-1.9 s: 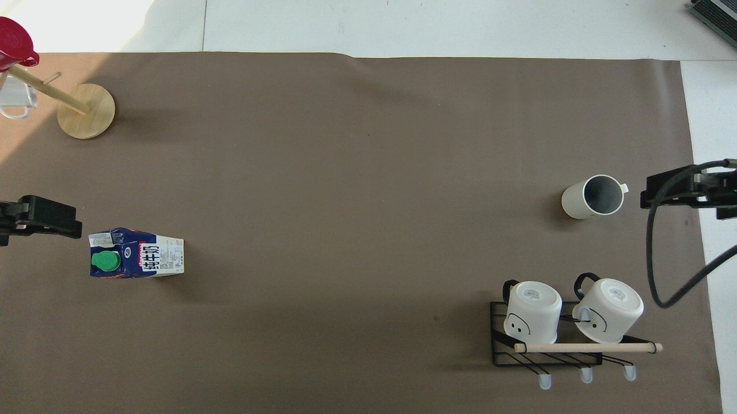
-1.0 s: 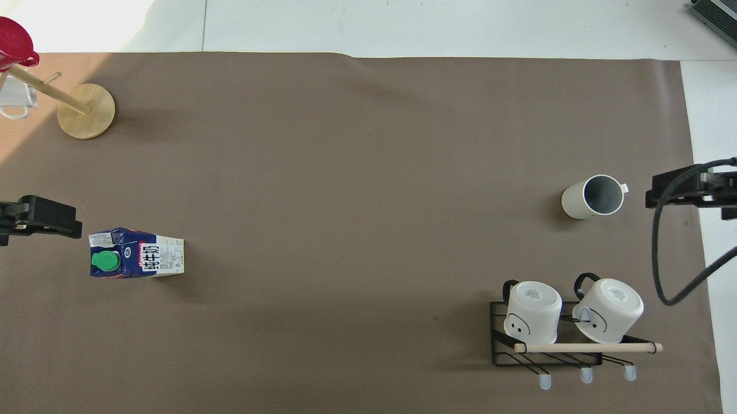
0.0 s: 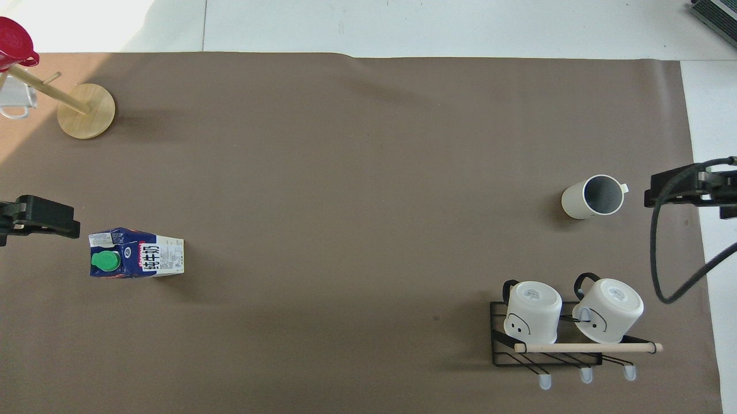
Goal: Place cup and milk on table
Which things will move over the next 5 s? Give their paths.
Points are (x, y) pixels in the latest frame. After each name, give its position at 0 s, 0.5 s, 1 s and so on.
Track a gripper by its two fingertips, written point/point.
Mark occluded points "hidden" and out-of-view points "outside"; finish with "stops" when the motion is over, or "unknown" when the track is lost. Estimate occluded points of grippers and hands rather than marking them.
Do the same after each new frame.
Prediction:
robot's left gripper: (72, 229)/(3, 238) (72, 229)/(3, 238) (72, 229)/(3, 238) (72, 229)/(3, 238) (73, 230)/(4, 238) (73, 237)/(4, 244) (81, 269)/(16, 273) (110, 265)/(53, 269) (125, 262)/(71, 265) (133, 262)/(81, 265) (132, 262)/(83, 263)
robot's right gripper: (723, 210)/(651, 199) (711, 188)/(642, 178) (710, 183)/(641, 175) (703, 177)/(636, 170) (672, 174)/(611, 171) (648, 182)/(596, 182) (623, 187)/(576, 187) (609, 187)/(565, 187) (593, 193)/(556, 193) (578, 195)/(567, 195) (575, 192)/(573, 191)

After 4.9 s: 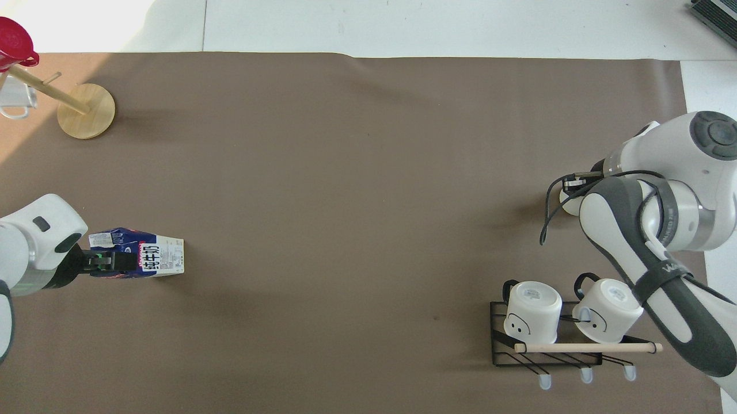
white cup with dark interior: (591, 194) (573, 182) (549, 177) hidden hidden hidden hidden hidden (348, 254) stops
blue milk carton with green cap: (136, 254) (136, 254) (136, 254) (136, 253) (135, 251) (130, 242) (153, 233) (181, 232) (206, 238) (241, 252) (262, 255)
robot's left gripper: (132, 262)/(81, 263) (129, 260)/(90, 261) (129, 257)/(94, 257) (130, 251)/(94, 250) (125, 248)/(101, 248) (118, 239)/(96, 239) (146, 230)/(122, 231) (167, 226)/(143, 228) (198, 233)/(174, 234) (239, 249)/(215, 250) (266, 249)/(243, 250)
robot's right gripper: (575, 193)/(573, 193) (565, 180)/(562, 180) (498, 178)/(496, 178) (422, 205)/(420, 205) (357, 236)/(355, 235) (332, 252)/(330, 251) (336, 248)/(330, 245) (351, 246)/(313, 231) (434, 207)/(385, 186) (551, 198)/(496, 180) (644, 198)/(584, 185)

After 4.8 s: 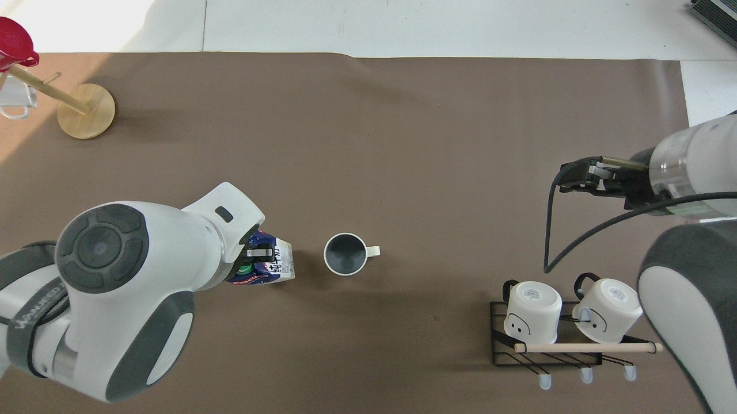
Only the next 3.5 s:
blue milk carton with green cap: (258, 258) (268, 252) stops
robot's left gripper: (258, 253)/(235, 254) (267, 246)/(245, 248) (268, 246)/(246, 248) (273, 245)/(250, 246) (285, 243)/(236, 247) (258, 233)/(203, 237) (154, 213)/(92, 216) (106, 222)/(41, 224)
robot's right gripper: (626, 201)/(566, 185) (652, 201)/(591, 189) (663, 195)/(600, 184) (657, 193)/(596, 181) stops

